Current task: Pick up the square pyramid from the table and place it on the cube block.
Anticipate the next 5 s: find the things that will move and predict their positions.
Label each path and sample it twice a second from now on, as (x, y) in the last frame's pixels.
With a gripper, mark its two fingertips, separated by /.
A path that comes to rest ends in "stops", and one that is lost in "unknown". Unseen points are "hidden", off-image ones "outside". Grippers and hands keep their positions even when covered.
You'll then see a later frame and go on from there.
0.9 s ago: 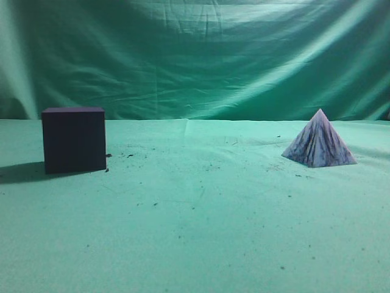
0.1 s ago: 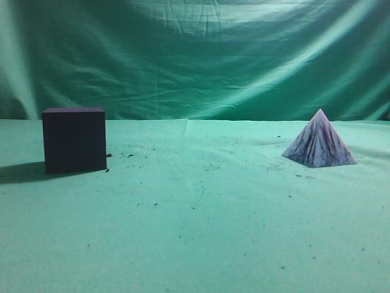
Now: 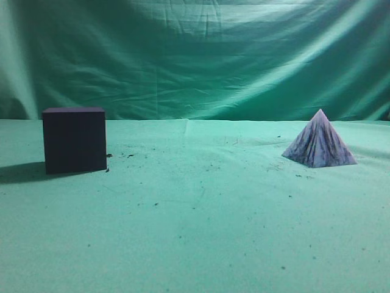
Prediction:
marbled square pyramid: (319, 143) (319, 143) (319, 143) (319, 143) (319, 143) (318, 143) (309, 143) (296, 144) (280, 82) (155, 14) (81, 68)
black robot gripper: outside outside outside outside outside (289, 156)/(346, 145) (277, 162)/(336, 152) (274, 164)/(324, 157) (262, 100)/(306, 93) (134, 26)/(184, 21) (57, 90)/(109, 81)

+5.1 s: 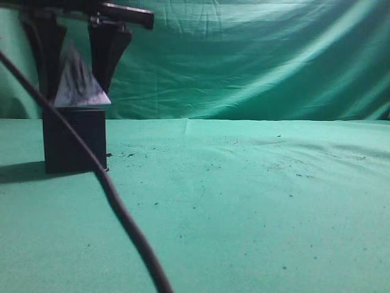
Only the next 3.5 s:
black robot gripper: (49, 105)/(102, 95) (28, 94)/(115, 90) outside outside outside outside outside outside

